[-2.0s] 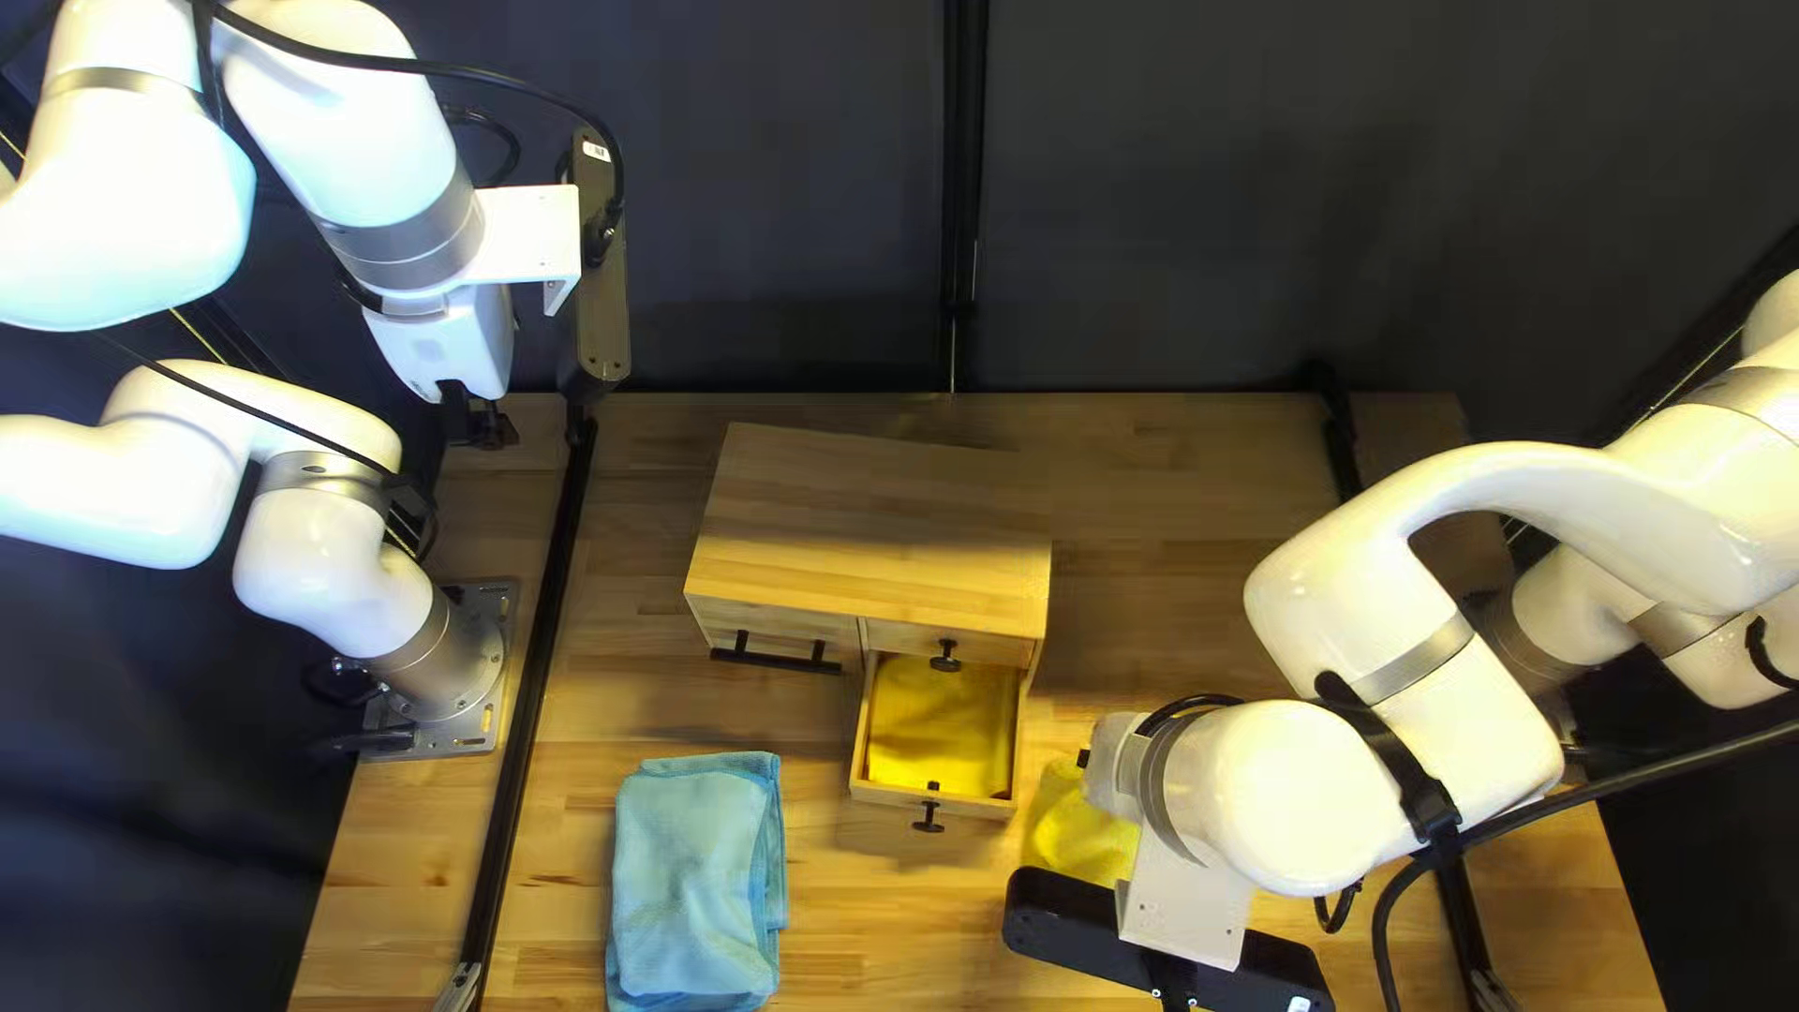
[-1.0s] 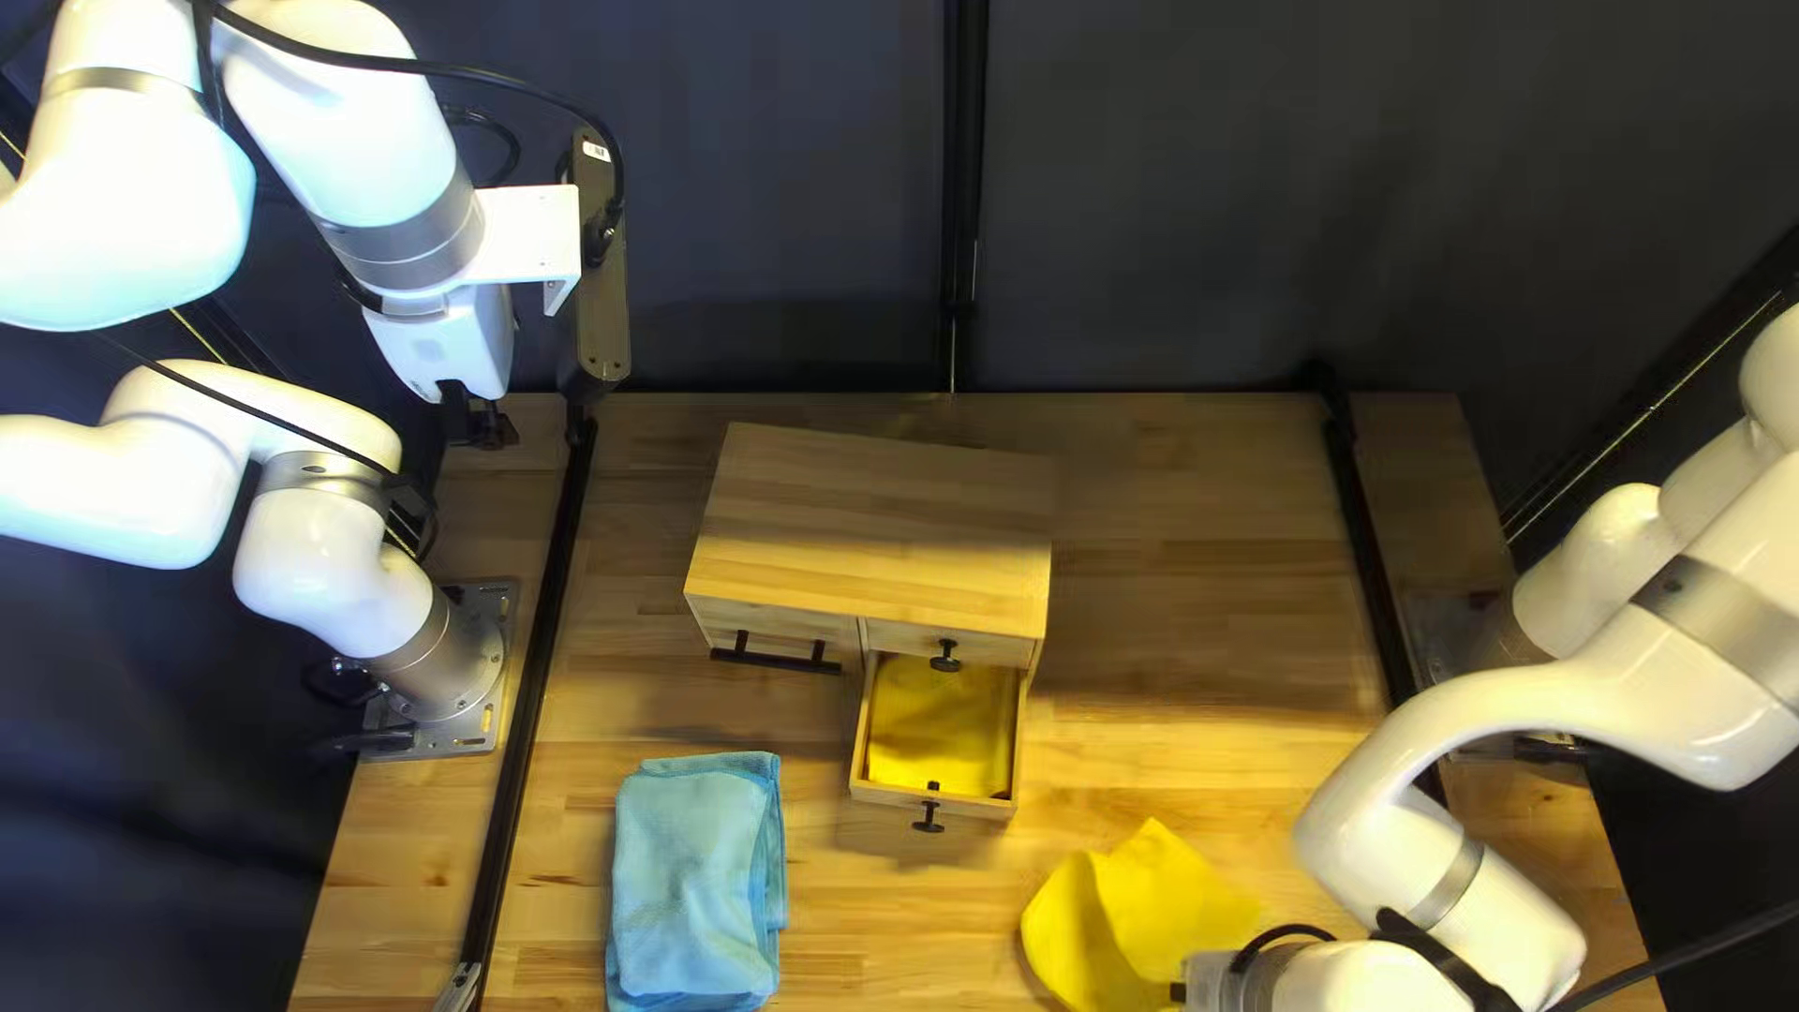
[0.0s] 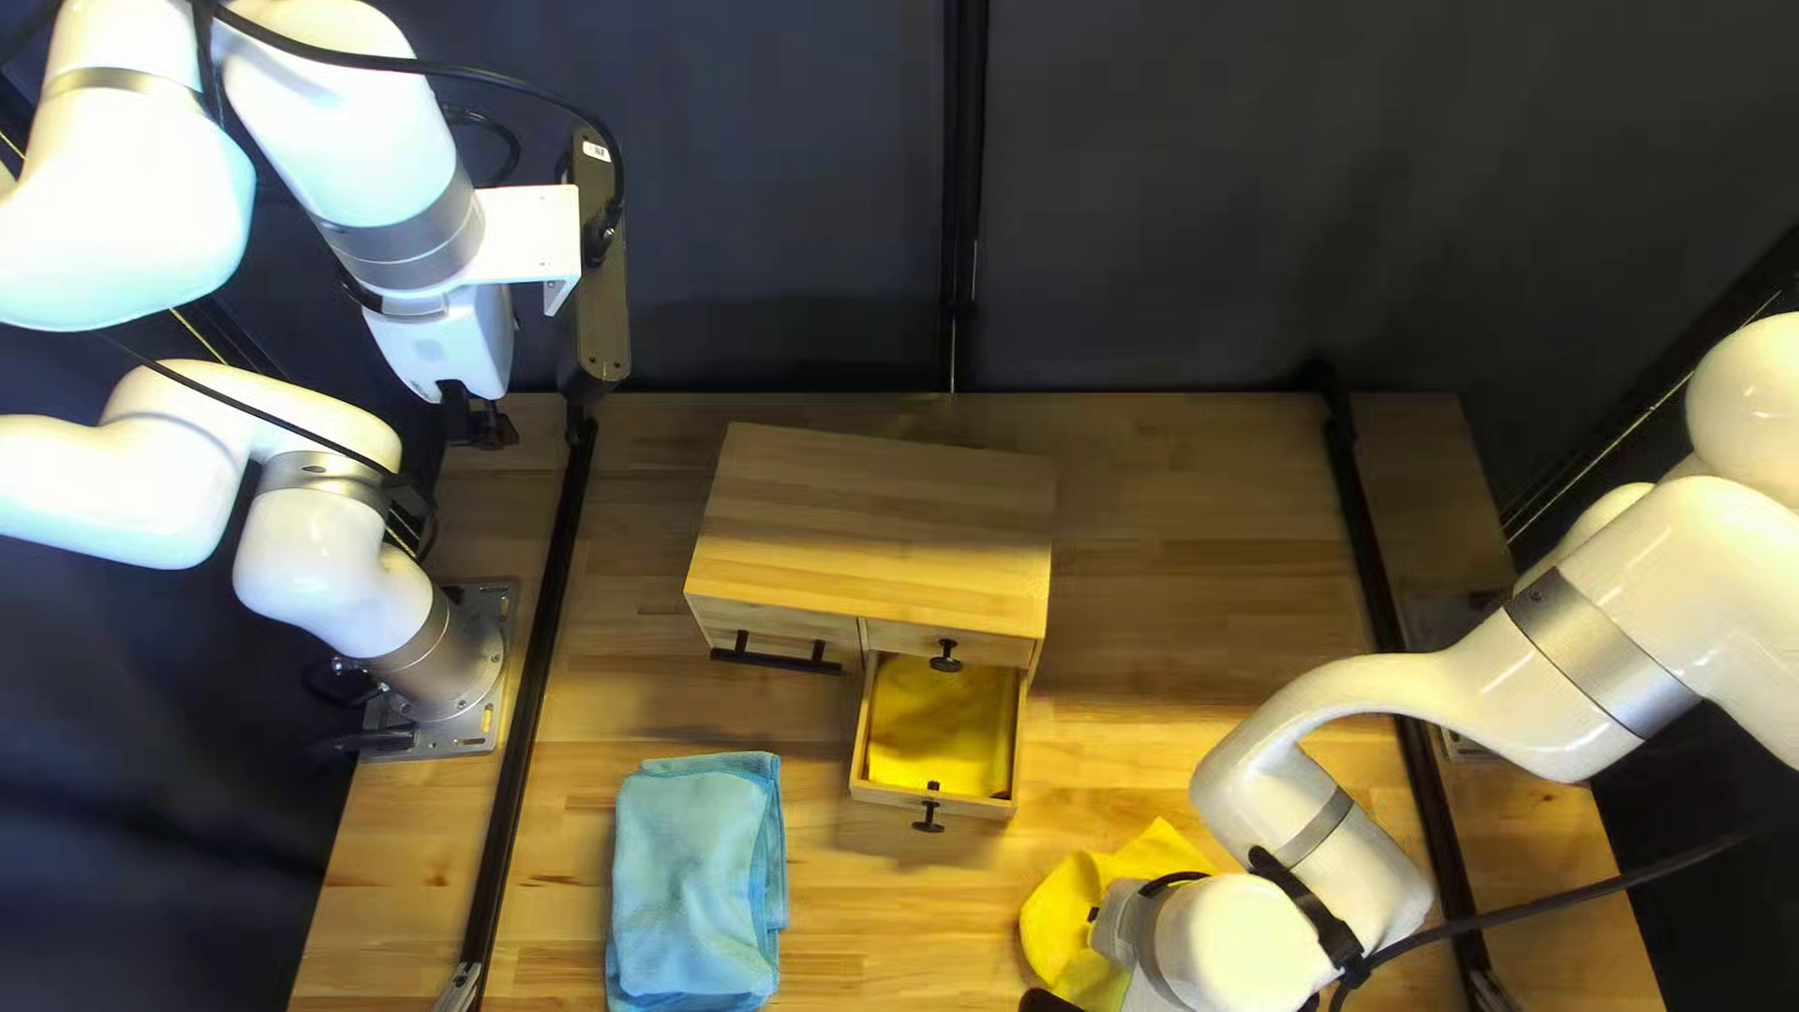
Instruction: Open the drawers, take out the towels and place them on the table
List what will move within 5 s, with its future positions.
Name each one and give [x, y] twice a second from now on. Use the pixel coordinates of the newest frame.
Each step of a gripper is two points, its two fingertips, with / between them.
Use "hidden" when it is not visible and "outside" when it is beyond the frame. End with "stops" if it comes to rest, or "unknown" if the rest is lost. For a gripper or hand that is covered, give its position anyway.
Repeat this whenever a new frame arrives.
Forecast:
right gripper: [1113, 925]/[1130, 933] [1083, 876]/[1162, 925] [1068, 793]/[1152, 857] [1065, 749]/[1150, 822] [1065, 739]/[1150, 812] [1065, 739]/[1150, 812] [1065, 739]/[1150, 812] [1054, 702]/[1144, 769] [971, 679]/[1067, 729] [891, 659]/[992, 692] [879, 680]/[983, 706]

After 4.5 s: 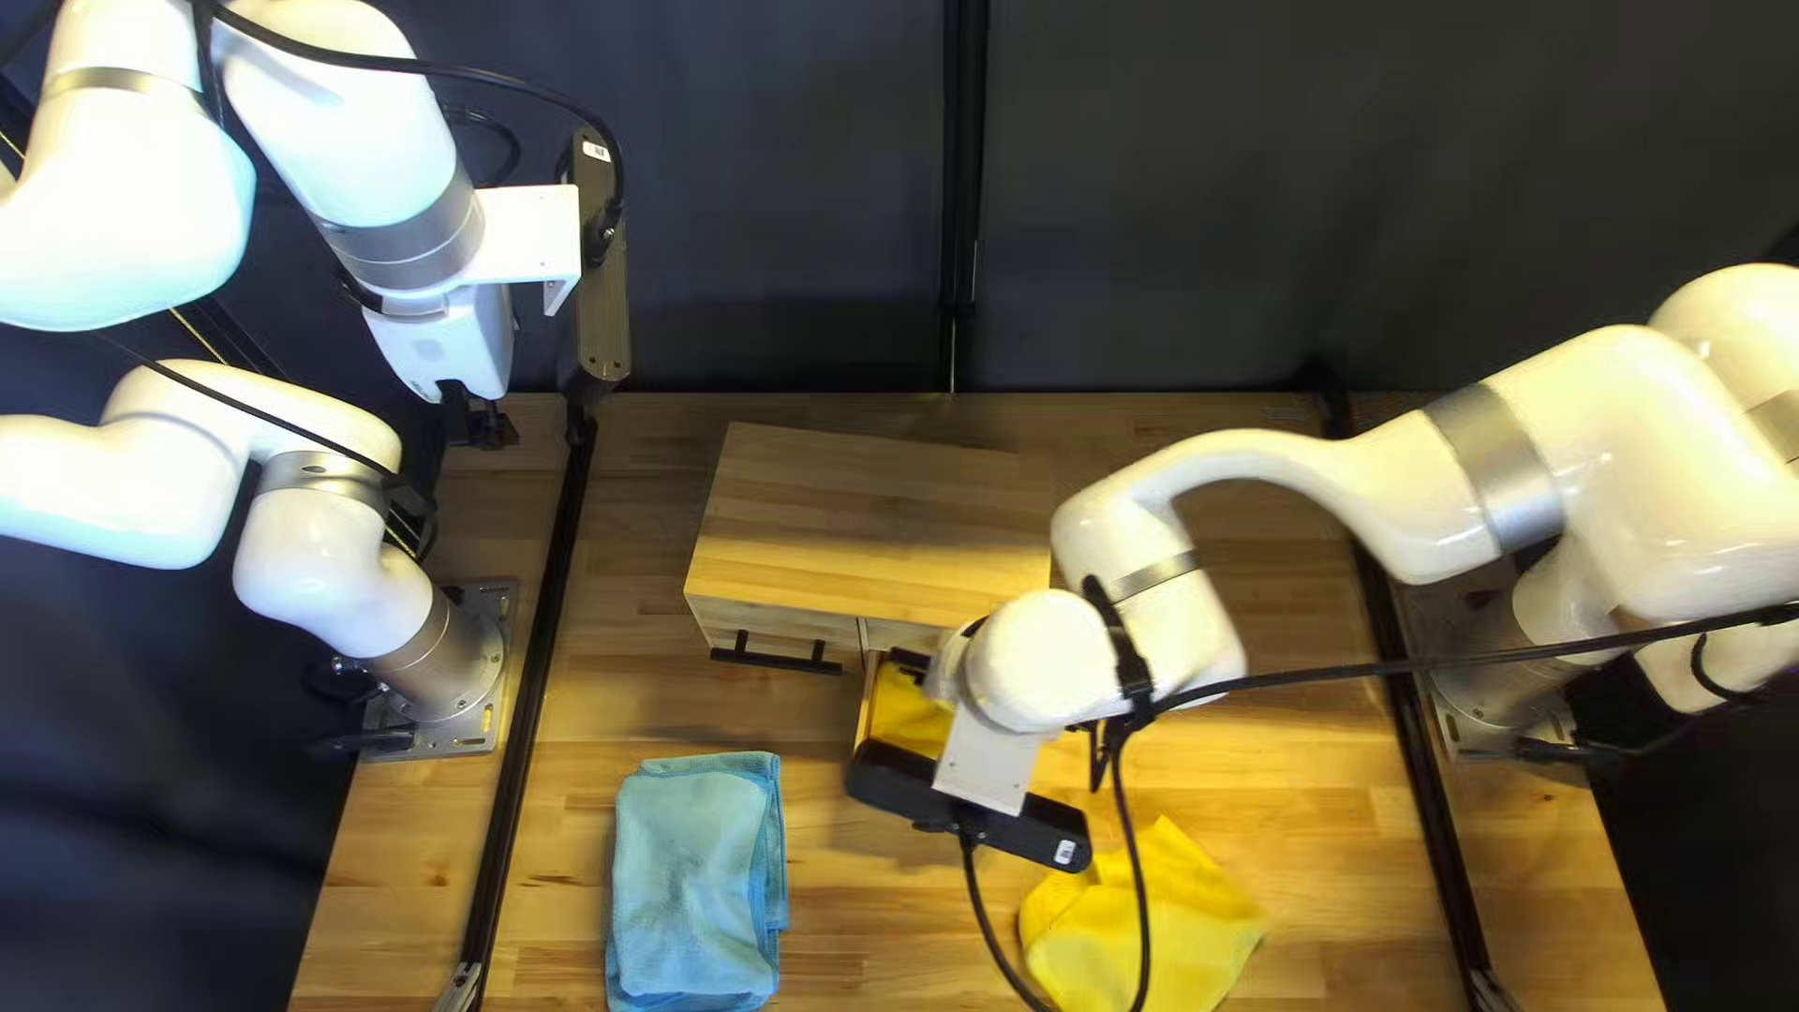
right gripper: [891, 658]/[992, 691] [879, 679]/[983, 706] [868, 700]/[974, 720] [859, 711]/[965, 728] [857, 712]/[961, 729] [870, 717]/[973, 731] [874, 718]/[975, 731] [879, 719]/[978, 731] [893, 717]/[964, 725] [909, 713]/[947, 718] [913, 710]/[944, 714]

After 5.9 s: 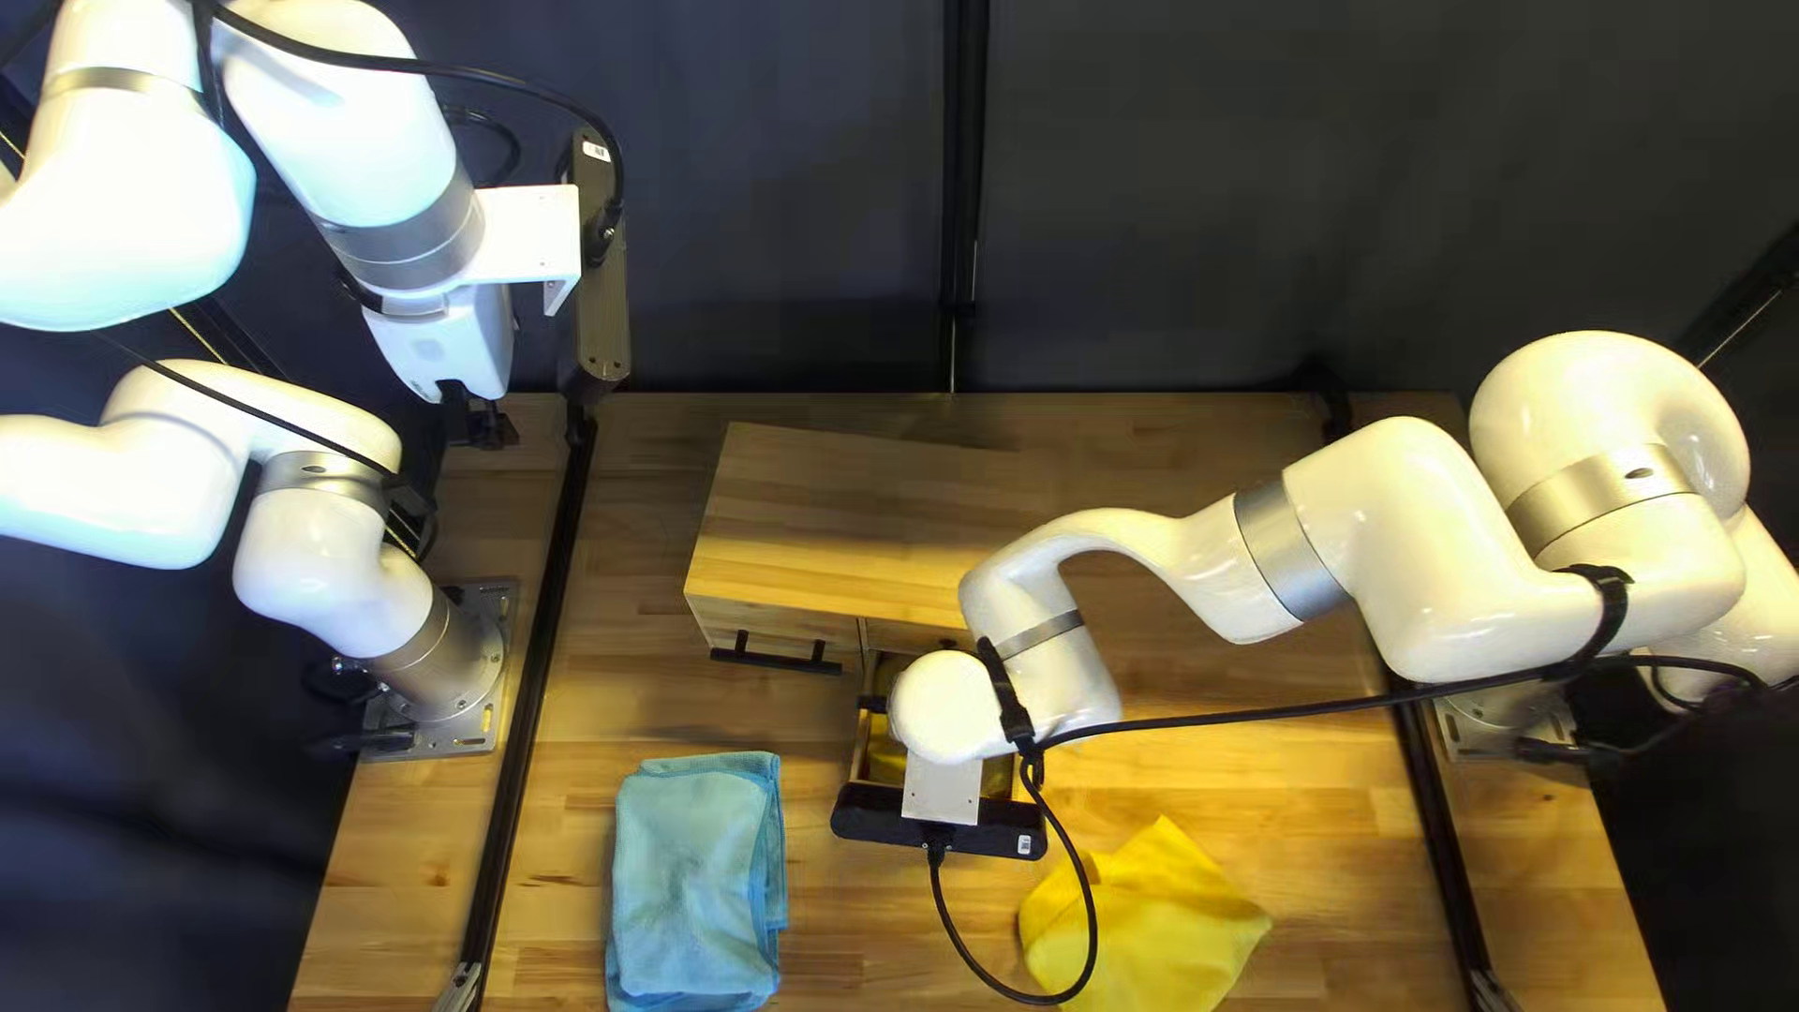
right gripper: [883, 703]/[978, 714] [887, 700]/[974, 708] [925, 691]/[939, 694] [921, 692]/[945, 695] [895, 697]/[963, 703] [891, 703]/[962, 709] [919, 712]/[936, 714] [901, 718]/[955, 719] [881, 720]/[975, 722] [890, 720]/[968, 720] [908, 722]/[953, 722]

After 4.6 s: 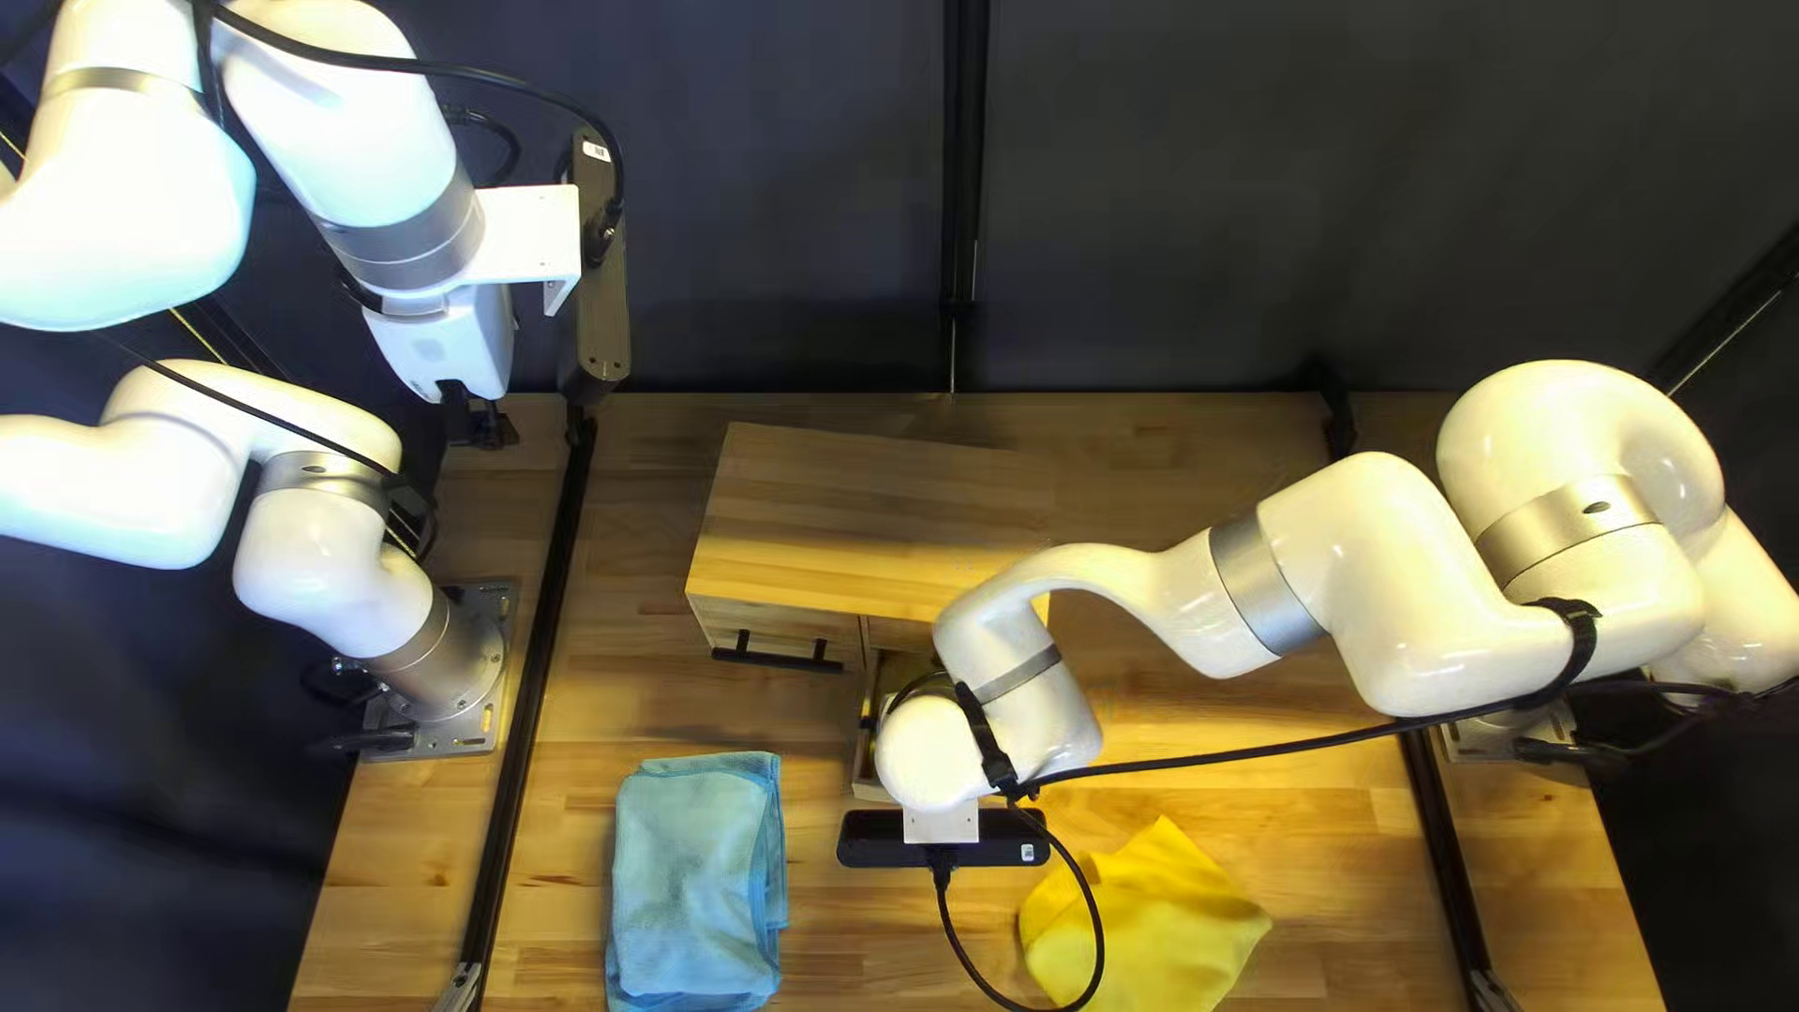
right gripper: [891, 720]/[967, 720] [910, 723]/[951, 723] [916, 725]/[947, 725] [881, 722]/[980, 722] [909, 717]/[955, 717] [928, 713]/[944, 713] [933, 711]/[947, 711] [923, 712]/[955, 711] [883, 714]/[984, 711] stops

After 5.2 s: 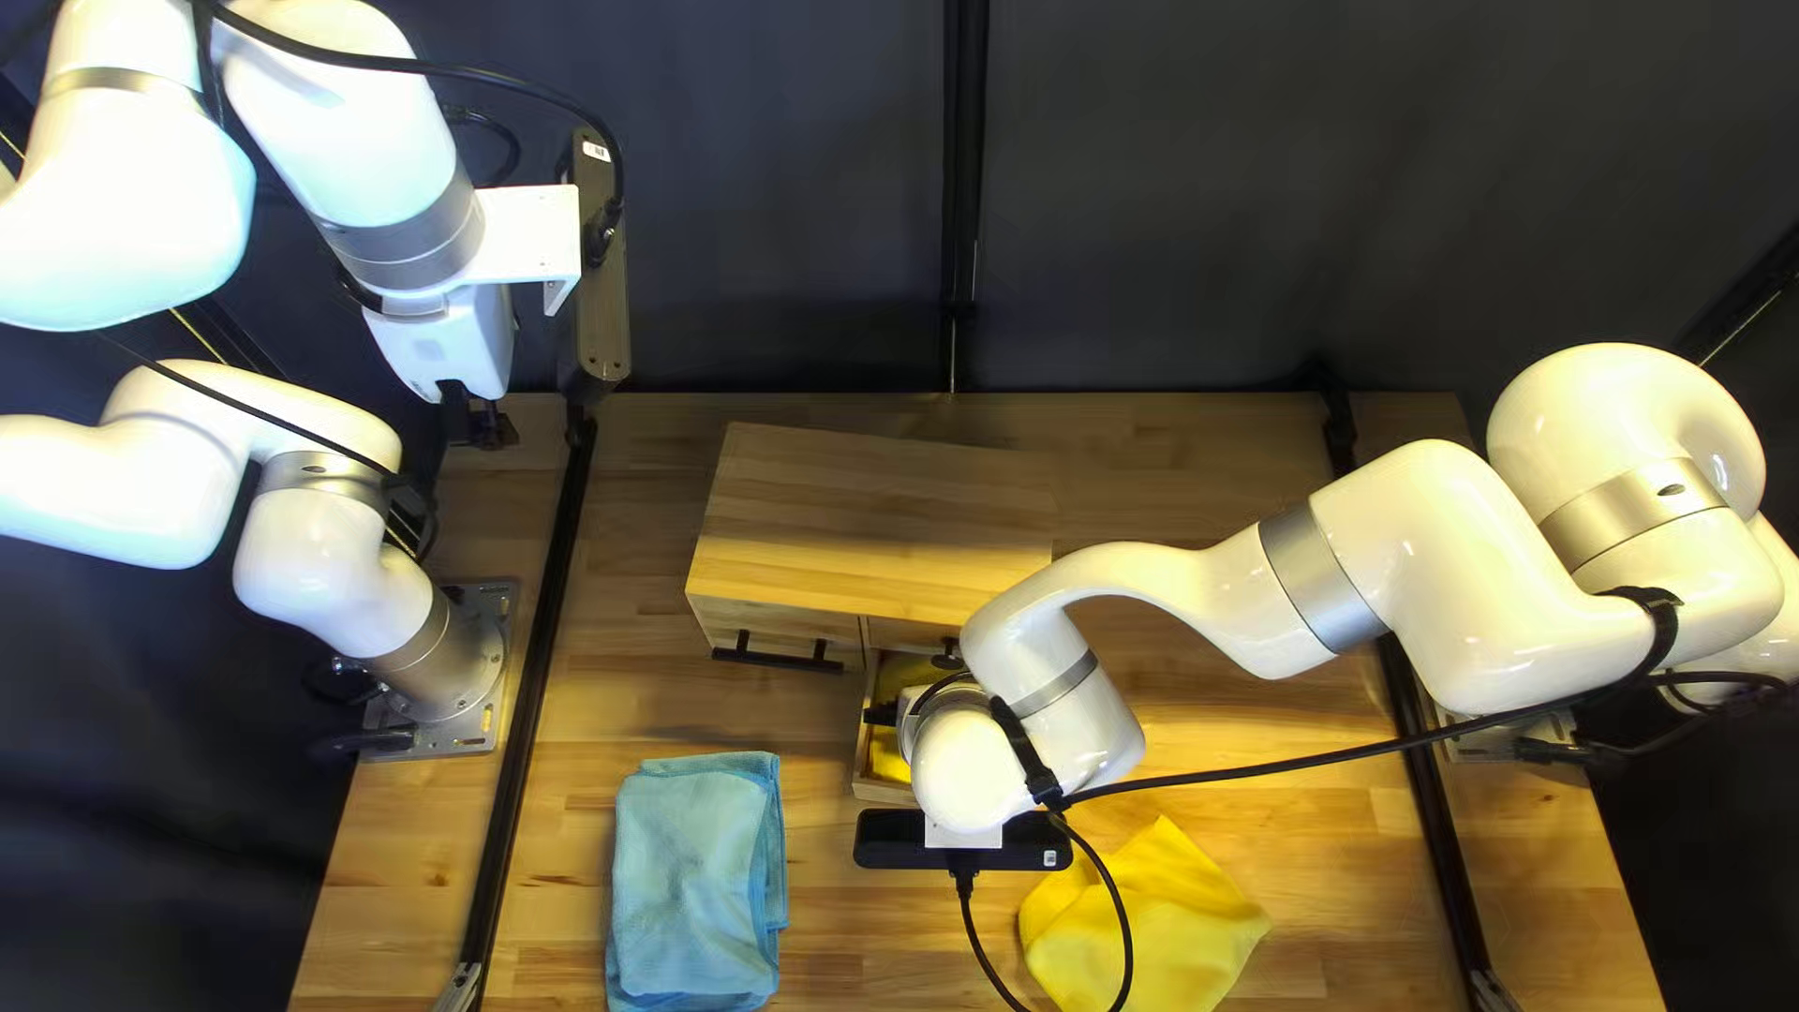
right gripper: [883, 714]/[984, 711] [879, 711]/[980, 708] [876, 708]/[977, 704] [875, 706]/[974, 701] [874, 704]/[973, 698] [874, 703]/[973, 697] [900, 699]/[951, 696] [921, 699]/[936, 696] [923, 705]/[937, 702] [926, 718]/[940, 716] [932, 739]/[946, 736]

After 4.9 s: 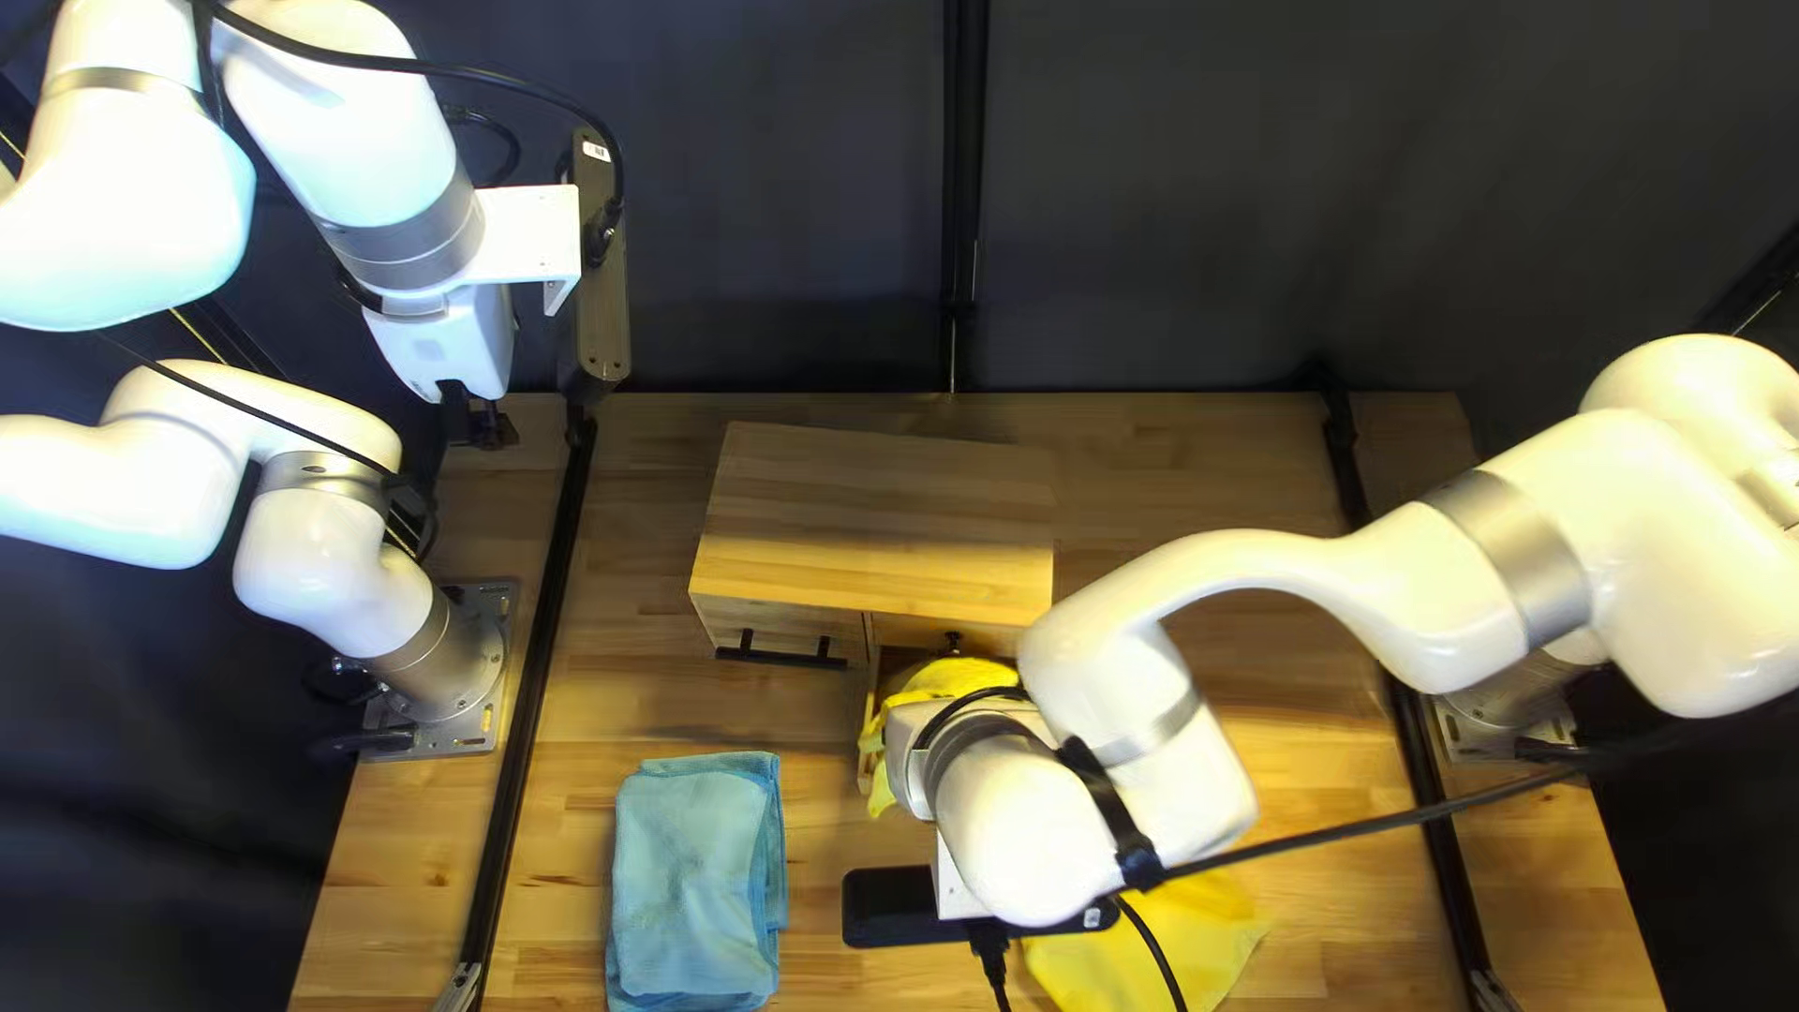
yellow towel: [944, 737] [975, 773] [961, 849] [987, 813] [990, 823] [1010, 835] [1049, 849] [1088, 864] [1130, 925] [1161, 958] [1148, 972]
right gripper: [928, 731]/[942, 728] [945, 766]/[959, 763] [959, 804]/[973, 801] [959, 804]/[973, 801] [964, 809]/[978, 809] [992, 815]/[1006, 816] [1048, 821]/[1062, 823] [1104, 827]/[1118, 830] [1137, 859]/[1151, 862] [1156, 898]/[1171, 902] [1163, 933]/[1177, 939]

